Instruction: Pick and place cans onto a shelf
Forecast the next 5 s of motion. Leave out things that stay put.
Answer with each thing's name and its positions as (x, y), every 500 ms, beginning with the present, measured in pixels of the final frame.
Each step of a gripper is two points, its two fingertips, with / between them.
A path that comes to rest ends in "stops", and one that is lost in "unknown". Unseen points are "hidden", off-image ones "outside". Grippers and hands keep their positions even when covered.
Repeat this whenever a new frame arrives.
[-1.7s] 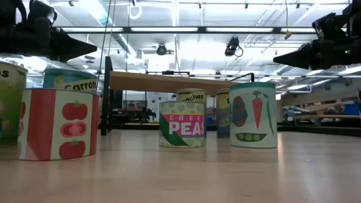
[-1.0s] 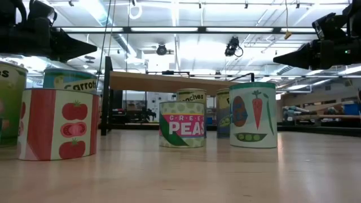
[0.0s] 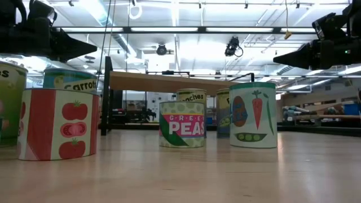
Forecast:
robot's left gripper: (96, 49)/(96, 49) (96, 42)/(95, 41) (91, 19)/(91, 17) outside outside outside outside outside (17, 10)/outside (14, 17)/outside (7, 49)/outside
robot's right gripper: (273, 61)/(273, 61) (273, 61)/(273, 61) (278, 29)/(278, 30) (283, 23)/(283, 24) (286, 5)/(285, 6) outside outside outside outside outside outside

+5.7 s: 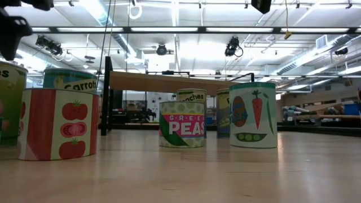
green oranges can: (2, 104) (2, 104) (2, 104) (2, 104) (2, 104) (3, 104) (15, 93) (62, 45) (110, 22) (139, 42) (136, 63)
robot's left gripper: (9, 60)/outside (18, 73)/outside (26, 72)/outside (26, 76)/outside (23, 91)/outside (7, 110)/outside (9, 105)/outside (56, 50)/(31, 30) (121, 29)/(113, 12) (145, 51)/(140, 44) (138, 70)/(134, 68)

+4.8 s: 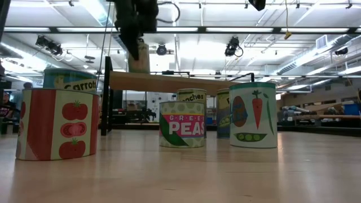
green oranges can: (139, 61) (131, 67) stops
robot's left gripper: (141, 66)/(138, 61) (133, 71)/(129, 69) (133, 69)/(130, 66) (142, 54)/(141, 49) (141, 43)/(140, 28) (138, 19)/outside (110, 22)/outside (78, 49)/(62, 21) (55, 72)/(64, 45) (75, 75)/(86, 58) (84, 77)/(92, 58)

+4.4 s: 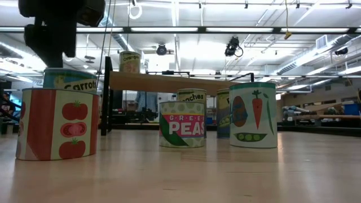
blue and yellow carrots can: (69, 107) (69, 107) (69, 107) (69, 107) (69, 107) (69, 107) (69, 107) (77, 105) stops
robot's left gripper: (62, 77)/(74, 58) (86, 76)/(90, 58) (78, 73)/(90, 45) (89, 52)/(108, 29) (77, 67)/(98, 47) (65, 79)/(89, 62) (66, 81)/(97, 62) (75, 84)/(100, 69) (77, 84)/(99, 69) (74, 92)/(89, 81) (77, 107)/(94, 101)

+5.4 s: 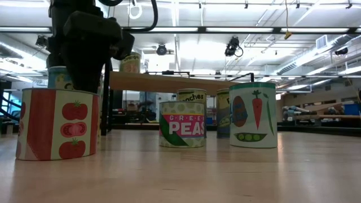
blue and yellow carrots can: (74, 106) (81, 88) (117, 69) (153, 51) (167, 59) (167, 65) stops
robot's left gripper: (76, 111)/(88, 109) (87, 97)/(94, 89) (153, 37)/(159, 15) (171, 35)/(177, 23) (169, 66)/(174, 61) (168, 71)/(173, 67) (168, 72)/(173, 68) (171, 56)/(177, 51) (171, 54)/(177, 48) (171, 52)/(178, 46) (173, 57)/(177, 53)

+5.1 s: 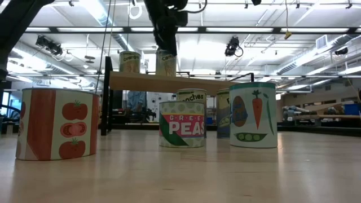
blue and yellow carrots can: (166, 67) (164, 67) (163, 68) (162, 68) (162, 68) (160, 68) (157, 69) stops
robot's left gripper: (173, 59)/(177, 55) (167, 60)/(167, 60) (161, 61)/(159, 62) (164, 52)/(164, 52) (176, 59)/(179, 60) (168, 62)/(172, 65) (159, 65)/(165, 68) (175, 60)/(182, 61) (166, 63)/(177, 67) (163, 64)/(174, 68) (172, 44)/(184, 39)

